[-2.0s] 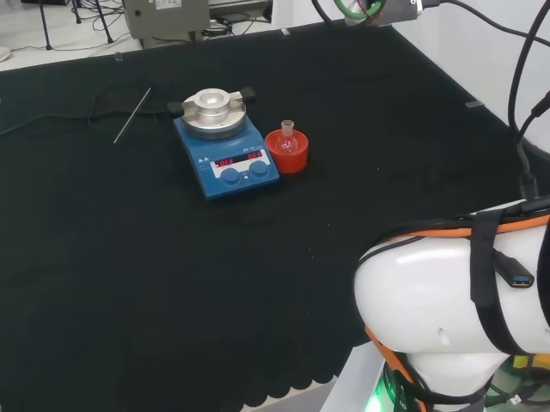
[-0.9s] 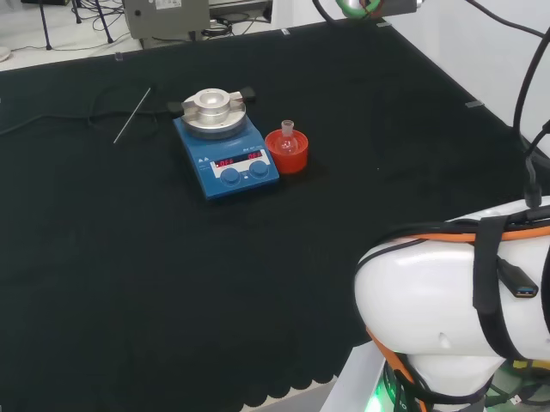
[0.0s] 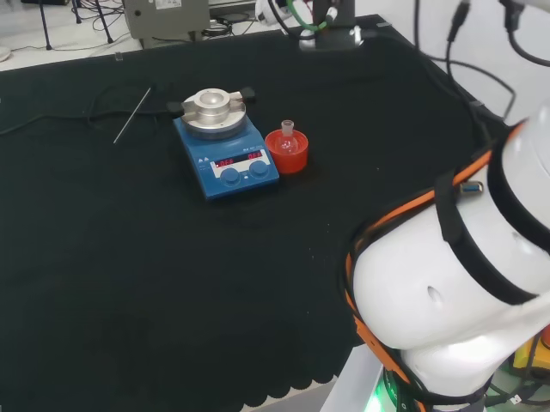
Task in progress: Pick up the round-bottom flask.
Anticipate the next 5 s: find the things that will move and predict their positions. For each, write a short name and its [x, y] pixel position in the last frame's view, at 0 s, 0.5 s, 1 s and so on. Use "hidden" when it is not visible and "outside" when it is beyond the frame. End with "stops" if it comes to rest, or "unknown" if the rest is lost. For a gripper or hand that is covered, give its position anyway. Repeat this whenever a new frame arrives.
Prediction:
robot's hand: outside [288, 32] [296, 62] [297, 93] [295, 116] [293, 126] [289, 128] [291, 128] [294, 129] [291, 133] [287, 126]

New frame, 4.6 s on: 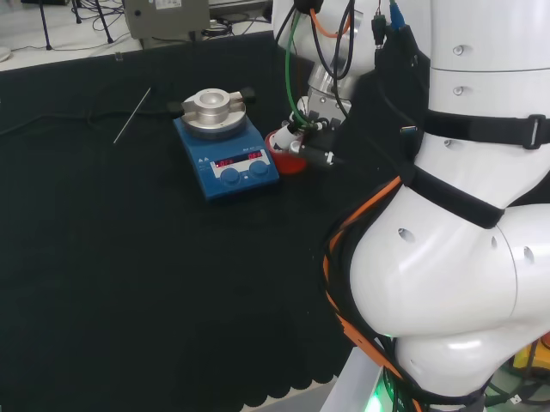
robot's hand: [291, 134] [288, 123] [289, 121] [285, 134] [287, 128] [290, 123] [291, 120] [304, 117] [311, 120] [316, 121] [309, 130]

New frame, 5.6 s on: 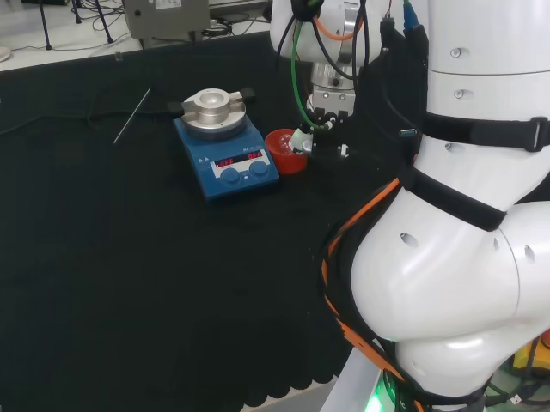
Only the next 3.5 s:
clear glass round-bottom flask: [292, 143] [291, 144] [290, 145] [290, 144] [289, 133] [283, 122] [272, 111] [265, 104]
robot's hand: [306, 136] [305, 142] [304, 147] [305, 144] [303, 127] [294, 108] [282, 99] [269, 89]

